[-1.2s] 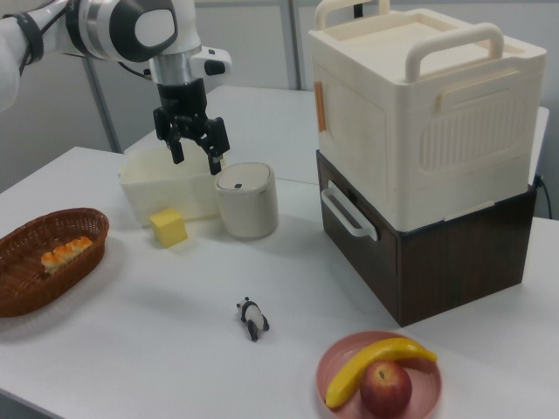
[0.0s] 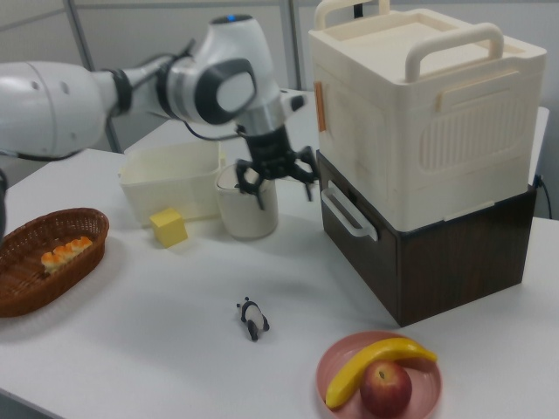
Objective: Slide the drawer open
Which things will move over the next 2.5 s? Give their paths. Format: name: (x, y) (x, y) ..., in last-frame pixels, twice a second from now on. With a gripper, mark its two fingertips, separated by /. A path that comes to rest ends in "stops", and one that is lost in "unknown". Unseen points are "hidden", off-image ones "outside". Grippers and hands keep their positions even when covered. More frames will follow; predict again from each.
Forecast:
dark wooden drawer with white handle: (356, 212) (356, 212) (356, 213) (352, 217) (345, 222) (338, 227)
gripper: (310, 200)/(266, 208) (341, 199)/(301, 214) (341, 210)/(302, 224) (331, 217)/(293, 232) (302, 217)/(265, 231) (282, 217)/(244, 230)

